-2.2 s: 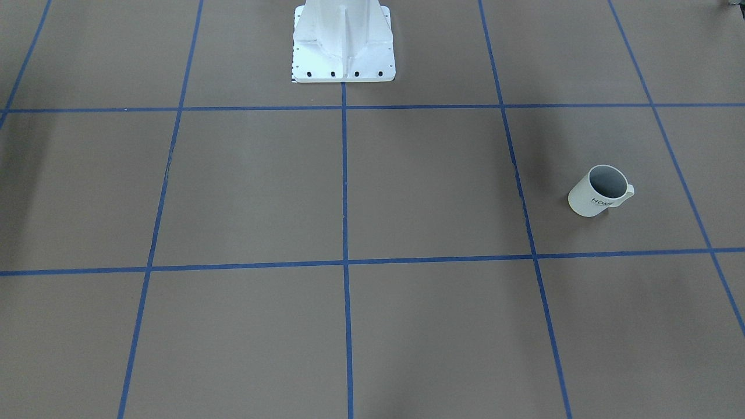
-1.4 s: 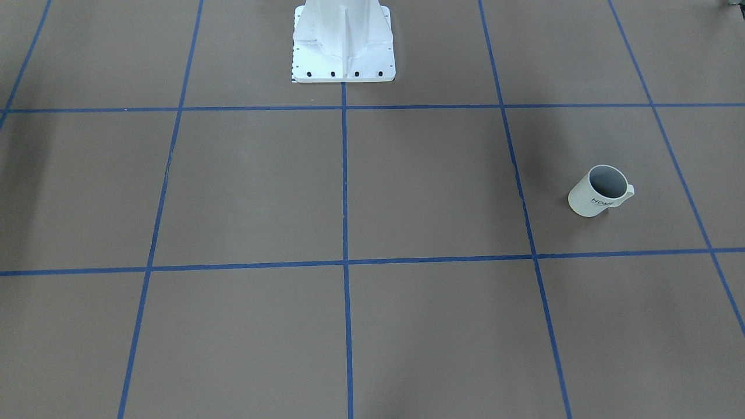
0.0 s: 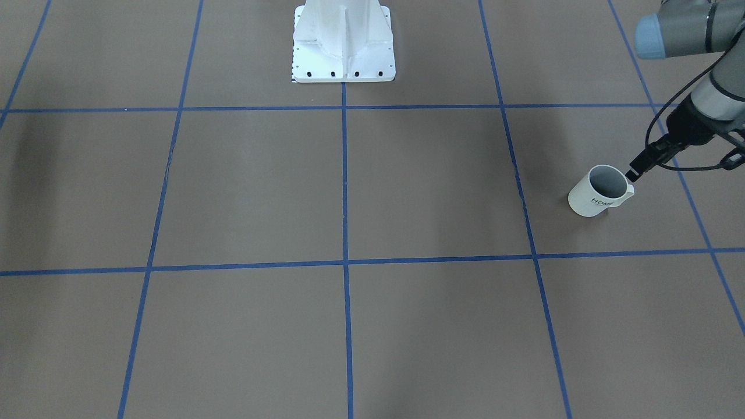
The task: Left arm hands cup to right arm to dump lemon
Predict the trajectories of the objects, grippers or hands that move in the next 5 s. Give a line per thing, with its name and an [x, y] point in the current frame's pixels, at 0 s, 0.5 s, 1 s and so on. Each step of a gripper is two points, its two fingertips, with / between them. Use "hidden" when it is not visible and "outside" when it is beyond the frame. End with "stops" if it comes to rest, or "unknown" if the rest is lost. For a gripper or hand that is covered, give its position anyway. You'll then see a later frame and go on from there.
white mug: [600, 191] [600, 191] [600, 191] [600, 191] [598, 192] [596, 191] [589, 199] [561, 232] [493, 245] [438, 231] [388, 208]
yellow-green lemon: hidden hidden hidden hidden hidden hidden hidden hidden [474, 250] [436, 233] [387, 210]
robot's left gripper: [663, 162]/[633, 178] [642, 159]/[614, 177] [637, 163]/[611, 180] [627, 170]/[612, 180] [618, 179]/[612, 183] [613, 171]/[612, 172] [609, 185]/[607, 186] [581, 220]/[580, 221] [515, 233]/[513, 234] [437, 216]/[436, 217] [386, 188]/[385, 189]
robot's right gripper: outside outside outside outside outside outside outside [111, 237]/[47, 271] [268, 199]/[220, 234] [334, 157]/[295, 192] [355, 155]/[317, 187]

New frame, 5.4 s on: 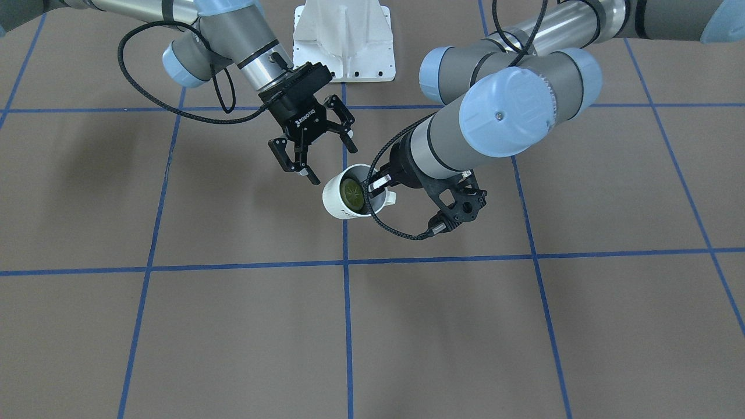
white mug: [353, 192] [352, 189] [351, 187] [350, 184] [347, 178] [344, 172] [341, 167] stops
yellow-green lemon: [352, 193] [350, 191] [349, 188] [347, 185] [344, 180] [340, 174] [338, 170] stops
robot's left gripper: [377, 182]/[375, 183] [375, 178]/[373, 180] [375, 178]/[373, 179] [373, 173]/[371, 174] [370, 168]/[368, 169] [365, 162]/[364, 163] [365, 157]/[363, 158] [369, 153]/[367, 154] [367, 151]/[365, 152] stops

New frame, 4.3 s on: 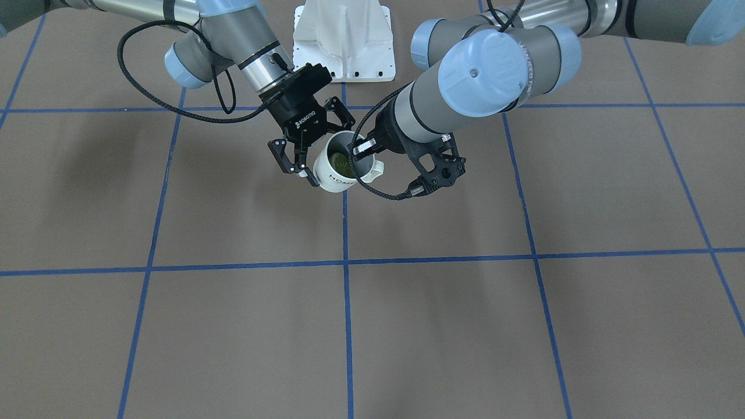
white mug: [343, 163] [342, 162] [338, 163] [302, 174] [265, 186] [128, 196] hidden hidden hidden hidden hidden
yellow-green lemon: [340, 165] [339, 165] [335, 166] [300, 178] [265, 189] [129, 199] hidden hidden hidden hidden hidden
robot's left gripper: [365, 150]/[363, 151] [363, 149]/[362, 150] [367, 142]/[352, 149] [386, 133]/[344, 150] [411, 156]/[370, 174] [427, 168]/[386, 188] [450, 184]/[411, 204] [480, 205]/[437, 220] [546, 213]/[500, 217] [575, 204]/[526, 202] [575, 203]/[526, 200]
robot's right gripper: [360, 157]/[322, 187] [359, 157]/[321, 187] [358, 159]/[323, 187] [356, 160]/[320, 187] [296, 181]/[254, 205] [163, 204]/[114, 218] [23, 177]/outside outside outside outside outside

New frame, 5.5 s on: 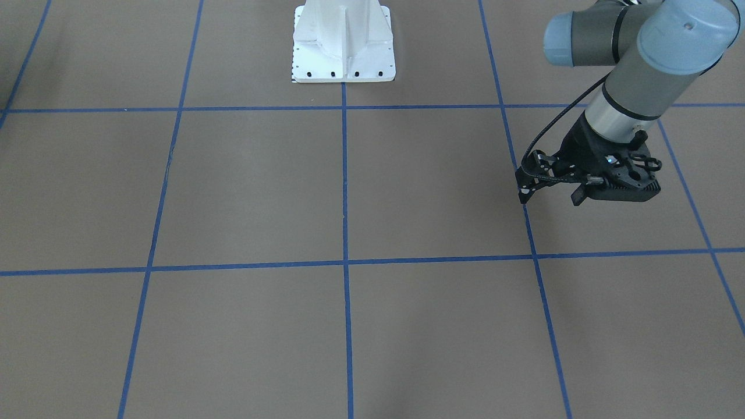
robot's left gripper: [572, 202]/[524, 200] [570, 202]/[521, 199] [569, 202]/[520, 199] [567, 202]/[519, 199] [568, 204]/[520, 202] [569, 207]/[520, 204] [565, 206]/[516, 203] [562, 205]/[513, 202] [561, 204]/[511, 202] stops

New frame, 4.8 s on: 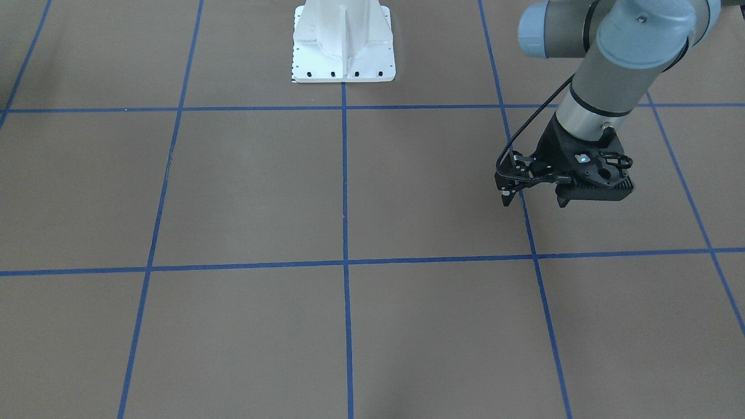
white mug: hidden hidden hidden hidden hidden hidden hidden hidden hidden [41, 290] [116, 256]
robot's left gripper: [558, 204]/[507, 202] [555, 203]/[503, 201] [555, 202]/[503, 200] [555, 202]/[503, 200] [555, 202]/[503, 200] [554, 201]/[502, 199] [552, 198]/[500, 196] [551, 200]/[500, 197] [546, 199]/[496, 198] [513, 195]/[465, 197] [461, 204]/[417, 204]
robot's right gripper: outside outside outside outside outside outside outside outside outside [54, 295]/outside [198, 255]/[140, 269]

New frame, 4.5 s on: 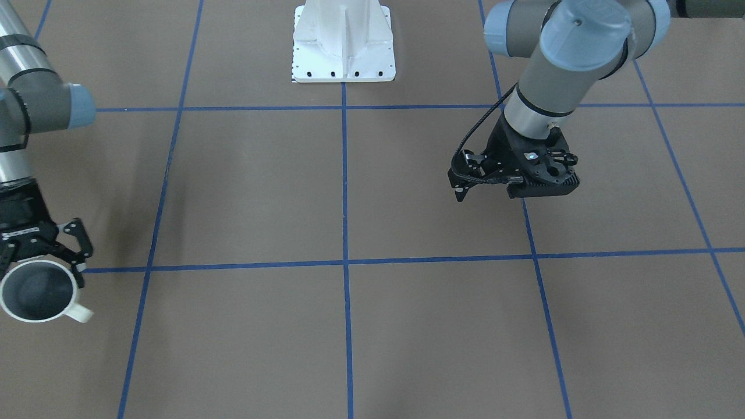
white mug: [41, 290] [122, 254] [203, 218] [283, 182] [289, 180] stops
robot's left gripper: [509, 196]/[462, 198] [457, 203]/[414, 204] [412, 168]/[370, 171] [386, 158]/[344, 166] [364, 170]/[320, 180] [347, 162]/[305, 170] [340, 160]/[303, 168] [336, 166]/[306, 173] [330, 167]/[306, 172] [327, 169]/[308, 173] [325, 172]/[307, 175]
robot's right gripper: [65, 294]/[1, 311] [206, 251]/[149, 264] [280, 203]/[227, 214] [301, 190]/[251, 199] [309, 187]/[259, 196] stops

